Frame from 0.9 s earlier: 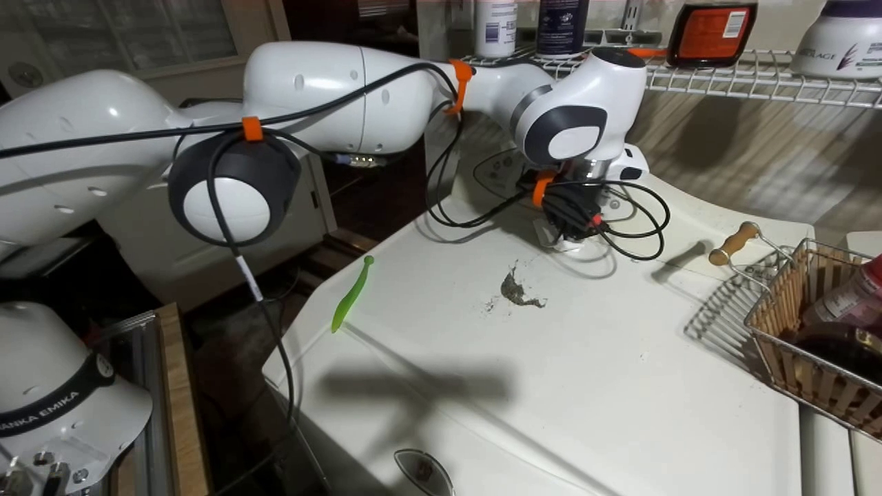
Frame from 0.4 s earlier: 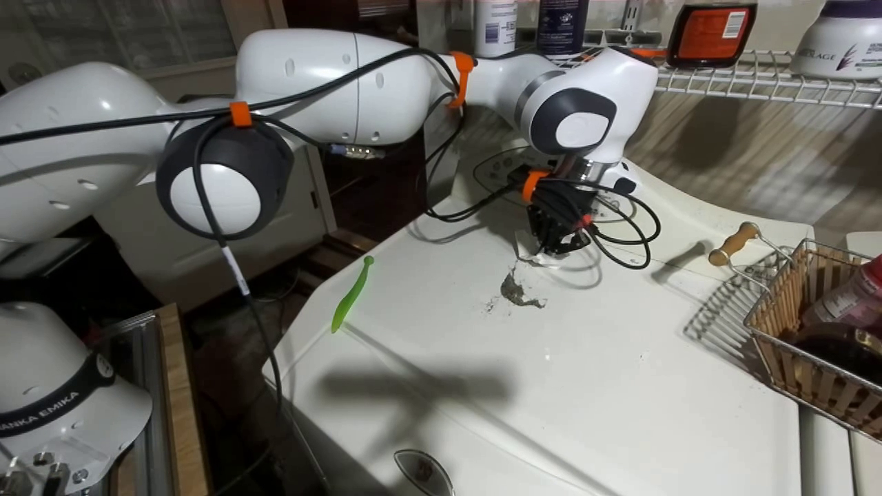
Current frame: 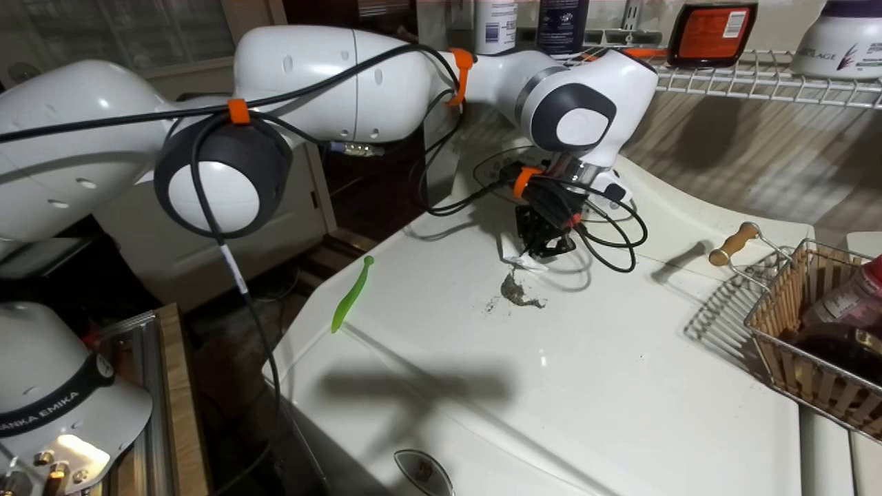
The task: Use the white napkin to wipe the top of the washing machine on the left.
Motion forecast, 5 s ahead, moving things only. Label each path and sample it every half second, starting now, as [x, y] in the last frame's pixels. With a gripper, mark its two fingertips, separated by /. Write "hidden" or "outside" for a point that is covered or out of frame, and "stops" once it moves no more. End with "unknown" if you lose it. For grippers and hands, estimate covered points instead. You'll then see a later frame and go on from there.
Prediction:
white napkin: [524, 258] [512, 264] [508, 259] [505, 252] [525, 234] [564, 234] [617, 259] [646, 274] [647, 278] stops
gripper: [526, 266]/[525, 265] [515, 277]/[514, 276] [510, 285]/[509, 284] [506, 266]/[505, 265] [526, 238]/[525, 237] [572, 234]/[570, 233] [629, 256]/[627, 255] [664, 294]/[662, 292] [669, 300]/[652, 281] [668, 277]/[636, 247] [606, 258]/[577, 231]

